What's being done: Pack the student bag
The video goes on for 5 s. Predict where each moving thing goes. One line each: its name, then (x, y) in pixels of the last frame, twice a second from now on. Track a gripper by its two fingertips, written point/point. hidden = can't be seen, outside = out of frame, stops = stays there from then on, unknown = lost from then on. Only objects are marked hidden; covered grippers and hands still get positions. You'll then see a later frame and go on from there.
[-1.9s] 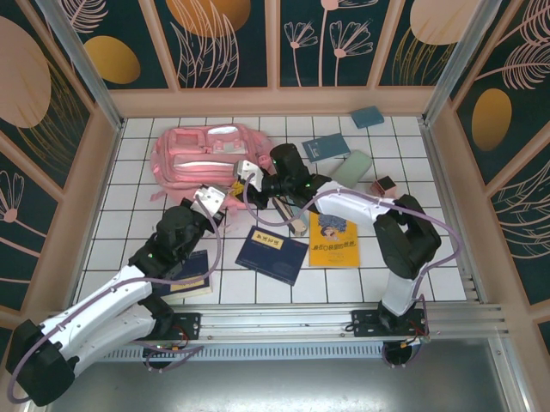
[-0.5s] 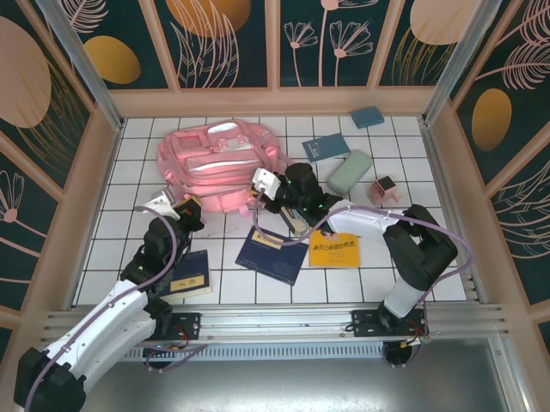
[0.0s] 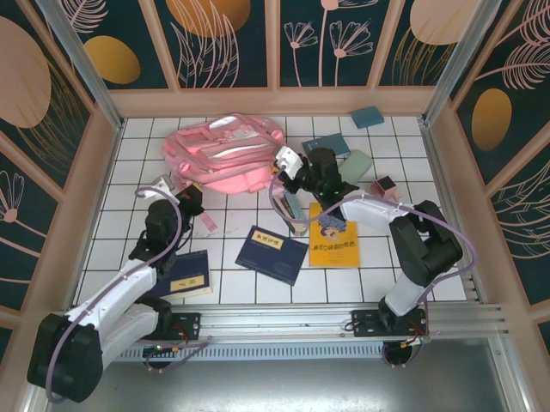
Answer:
pink backpack: (223, 154) (232, 148) (234, 149) (244, 150) (241, 157) (240, 160) (240, 161) (239, 159) (234, 155) (221, 157) (203, 161)
robot's left gripper: (193, 186)/(193, 186) (195, 176)/(195, 176) (184, 175)/(184, 175) (164, 168)/(174, 158) (170, 154)/(191, 148) (223, 162)/(246, 172) (238, 154)/(259, 171) (240, 166)/(257, 185) (243, 170)/(248, 175) (224, 158)/(224, 158) (214, 156)/(214, 156)
robot's right gripper: (277, 165)/(278, 163) (290, 155)/(291, 154) (288, 163)/(288, 162) (293, 165)/(294, 164) (270, 188)/(274, 179) (275, 167)/(286, 152) (293, 156)/(306, 148) (296, 159)/(310, 152) (295, 160)/(309, 153) (300, 145)/(315, 143) (316, 143)/(324, 145)

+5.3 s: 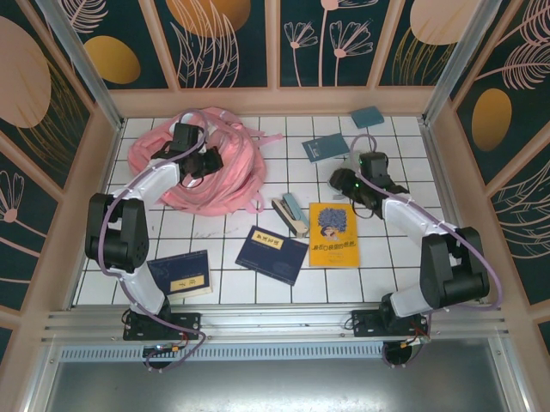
pink backpack: (201, 162) (201, 162) (201, 162) (208, 163) (215, 166) (221, 167) (223, 167) (221, 169) (216, 173) stops
blue and beige stapler: (290, 214) (290, 214) (292, 215) (294, 192) (273, 174) hidden hidden hidden hidden hidden hidden
robot's left gripper: (218, 164)/(218, 164) (220, 165)/(220, 165) (219, 164)/(219, 164) (216, 146)/(216, 146) (220, 141)/(220, 141) (228, 132)/(228, 132) (224, 130)/(224, 130) (218, 136)/(218, 136) (215, 144)/(215, 144) stops
robot's right gripper: (334, 179)/(346, 186) (279, 204)/(305, 203) (286, 219)/(300, 215) (292, 201)/(306, 200) (262, 167)/(273, 172) (224, 155)/(237, 166) (223, 159)/(241, 172) (262, 143)/(281, 153) (345, 134)/(371, 151) (382, 174)/(401, 196) (377, 179)/(391, 199)

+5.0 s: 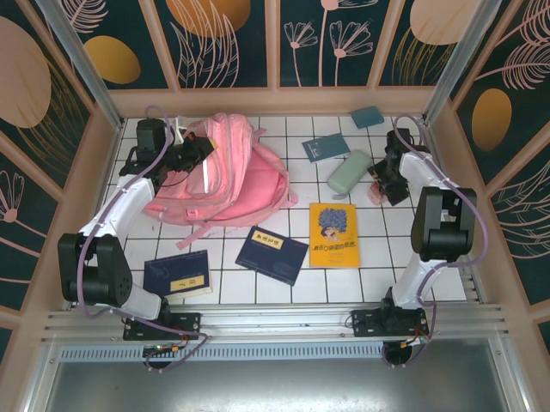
pink backpack: (216, 173) (216, 173) (216, 173) (218, 173) (225, 174) (234, 174) (236, 174) (236, 174) (236, 174) (226, 176) (221, 178)
pink pencil sharpener: (382, 190) (385, 188) (376, 169) (331, 159) (282, 162) hidden hidden hidden hidden hidden hidden
robot's left gripper: (213, 146)/(213, 146) (214, 147)/(214, 147) (214, 147)/(214, 147) (212, 140)/(212, 140) (214, 139)/(214, 139) (220, 135)/(220, 135) (222, 131)/(222, 131) (222, 131)/(222, 131) (220, 131)/(220, 131) (210, 138)/(210, 138) (207, 141)/(207, 141)
robot's right gripper: (377, 179)/(391, 199) (382, 182)/(391, 195) (388, 163)/(397, 178) (325, 152)/(338, 161) (271, 164)/(282, 169) (229, 171)/(239, 177) (212, 165)/(222, 173) (211, 166)/(228, 179) (234, 156)/(251, 170) (271, 135)/(292, 147) (334, 133)/(358, 151)

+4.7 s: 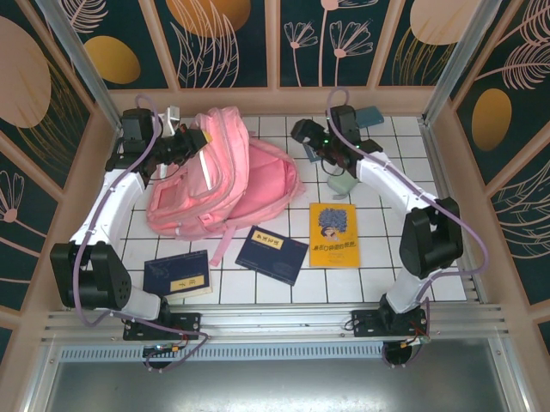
pink backpack: (222, 177) (220, 179) (220, 179) (221, 179) (222, 179) (223, 179) (226, 178) (232, 176) stops
green pencil case: (350, 172) (350, 172) (351, 173) (335, 165) (320, 157) (305, 149) (266, 169) hidden hidden hidden hidden
robot's left gripper: (208, 139)/(208, 139) (206, 143)/(206, 143) (206, 144)/(206, 144) (207, 144)/(207, 144) (209, 146)/(209, 146) (213, 144)/(213, 144) (214, 139)/(214, 138) (224, 134)/(224, 134) (223, 134)/(223, 134) (220, 134)/(220, 134) (215, 135)/(215, 135)
robot's right gripper: (297, 132)/(320, 147) (340, 154)/(364, 170) (340, 166)/(362, 181) (339, 169)/(356, 181) (350, 154)/(365, 166) (295, 149)/(308, 155) (254, 172)/(265, 177) (220, 176)/(231, 183) (204, 171)/(224, 183) (217, 173)/(238, 184) (242, 166)/(259, 177)

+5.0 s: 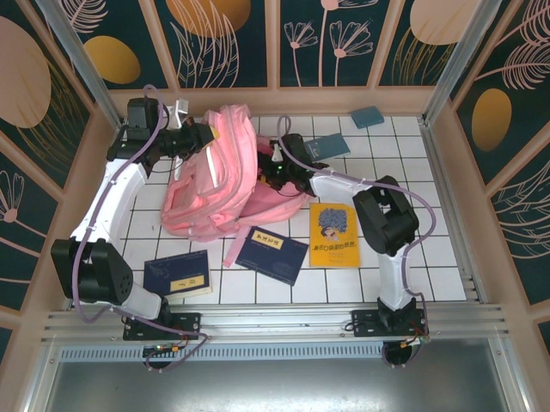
pink backpack: (231, 176) (228, 177) (226, 178) (224, 179) (222, 179) stops
robot's left gripper: (215, 135)/(215, 135) (214, 139)/(214, 139) (214, 143)/(214, 143) (215, 143)/(215, 143) (214, 144)/(214, 144) (214, 145)/(215, 145) stops
robot's right gripper: (241, 166)/(258, 177) (289, 132)/(304, 143) (358, 100)/(363, 107) (365, 109)/(366, 113) (366, 119)/(366, 121) (371, 133)/(372, 137) (381, 119)/(386, 135) (389, 111)/(390, 124) (385, 108)/(386, 120) (343, 134)/(347, 142) (368, 129)/(372, 138)

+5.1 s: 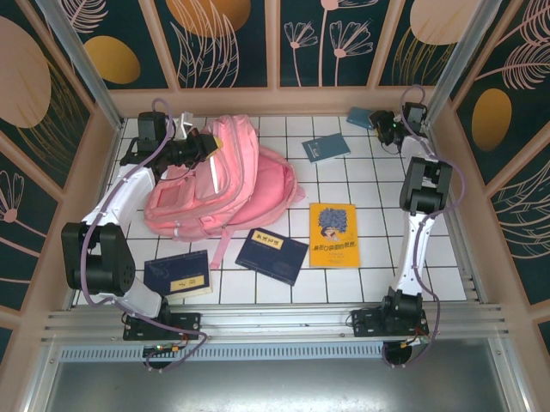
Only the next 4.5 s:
small teal wallet: (362, 118) (362, 118) (362, 118) (361, 118) (356, 121) (351, 130) (351, 151) (327, 178) (290, 178) (261, 183)
robot's left gripper: (219, 145)/(219, 145) (219, 145)/(219, 145) (219, 145)/(219, 145) (219, 145)/(219, 145) (219, 146)/(219, 145) (235, 154)/(235, 154) (240, 161)/(240, 161) (238, 162)/(239, 162) (222, 148)/(222, 148) (217, 149)/(217, 149)
robot's right gripper: (370, 118)/(374, 127) (375, 120)/(379, 129) (376, 118)/(378, 125) (374, 118)/(376, 123) (367, 122)/(367, 122) (364, 114)/(364, 115) (362, 150)/(362, 150) (343, 172)/(343, 172) (299, 178)/(299, 178) (261, 174)/(261, 174)

